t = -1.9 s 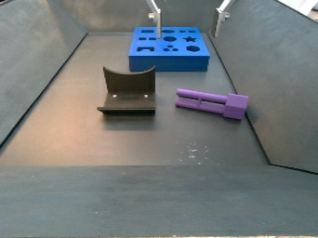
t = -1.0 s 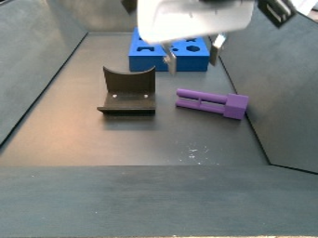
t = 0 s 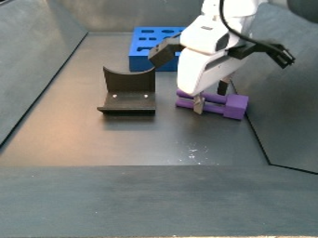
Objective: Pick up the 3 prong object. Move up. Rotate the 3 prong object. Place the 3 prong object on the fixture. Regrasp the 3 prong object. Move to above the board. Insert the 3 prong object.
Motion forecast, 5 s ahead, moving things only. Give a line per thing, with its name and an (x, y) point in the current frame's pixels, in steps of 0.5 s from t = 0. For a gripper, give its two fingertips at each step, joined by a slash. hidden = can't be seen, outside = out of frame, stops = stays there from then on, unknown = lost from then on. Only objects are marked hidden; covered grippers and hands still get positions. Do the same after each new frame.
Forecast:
purple three-prong object: (215, 103) (216, 104) (217, 104) (217, 104) (216, 101) (215, 91) (212, 80) (210, 75) (209, 72) (208, 70) (205, 69)
gripper: (199, 110)/(219, 96) (200, 112)/(219, 98) (202, 113)/(221, 99) (206, 108)/(214, 102) (205, 108)/(213, 101) (206, 97)/(215, 91) (201, 87)/(211, 81) (197, 79)/(210, 73) (195, 78)/(212, 75) (194, 76)/(213, 77) (195, 74)/(213, 79)

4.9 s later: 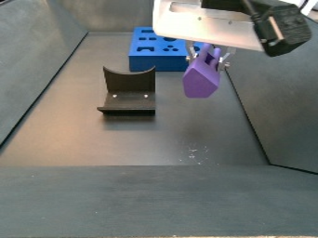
purple three-prong object: (206, 69) (203, 68) (201, 66) (203, 64) (205, 64) (206, 64) (207, 65) (207, 66) (208, 67) (207, 76) (204, 92)
gripper: (195, 75)/(213, 78) (196, 73)/(212, 80) (198, 72)/(210, 81) (200, 72)/(207, 81) (203, 72)/(204, 81) (206, 72)/(201, 81) (209, 73)/(198, 79) (211, 75)/(196, 78) (212, 76)/(194, 76) (212, 82)/(194, 82) (209, 99)/(192, 99)

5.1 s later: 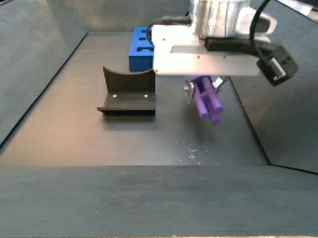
purple three-prong object: (204, 95) (201, 101) (199, 106) stops
gripper: (208, 102)/(192, 102) (212, 111)/(183, 111) (217, 100)/(180, 100) (222, 81)/(182, 81) (222, 75)/(185, 81) (216, 73)/(190, 86) (211, 71)/(196, 88) (204, 70)/(203, 90) (198, 70)/(211, 90) (192, 71)/(218, 89) (187, 72)/(222, 87)

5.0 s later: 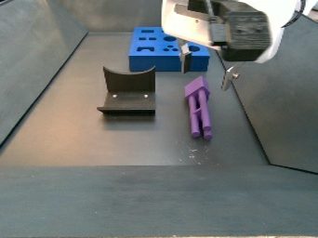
purple three-prong object: (199, 106) (199, 106) (199, 106) (199, 106) (199, 106) (199, 105) (200, 100) (204, 83) (209, 62) (215, 40) (201, 25)
gripper: (187, 72)/(222, 87) (184, 75)/(224, 84) (183, 78)/(224, 80) (183, 87)/(223, 88) (182, 102)/(219, 103) (180, 112)/(215, 113) (190, 106)/(206, 106) (191, 90)/(209, 91) (193, 73)/(212, 74) (198, 50)/(218, 51) (185, 24)/(206, 26)

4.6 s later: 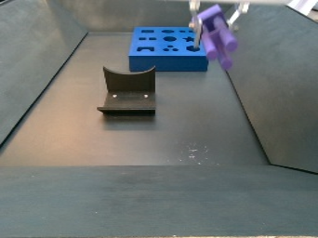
purple three-prong object: (216, 35) (198, 22) (180, 9) (162, 1) (146, 12) (133, 18) (131, 32) (132, 49) (130, 57) (128, 65) (127, 71)
gripper: (199, 44)/(220, 46) (181, 20)/(201, 22) (164, 8)/(183, 11) (147, 5)/(167, 7) (134, 22)/(154, 24) (122, 22)/(141, 23) (118, 22)/(137, 22) (122, 49)/(140, 48) (121, 75)/(137, 75) (114, 76)/(143, 76) (106, 57)/(144, 58)

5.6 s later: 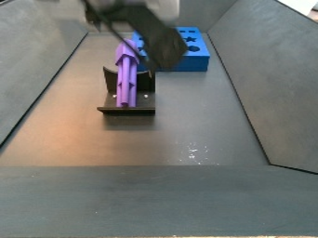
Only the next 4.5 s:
gripper: (101, 26)/(142, 27) outside outside outside outside outside outside (105, 4)/outside (110, 37)/(147, 34) (113, 62)/(147, 60)

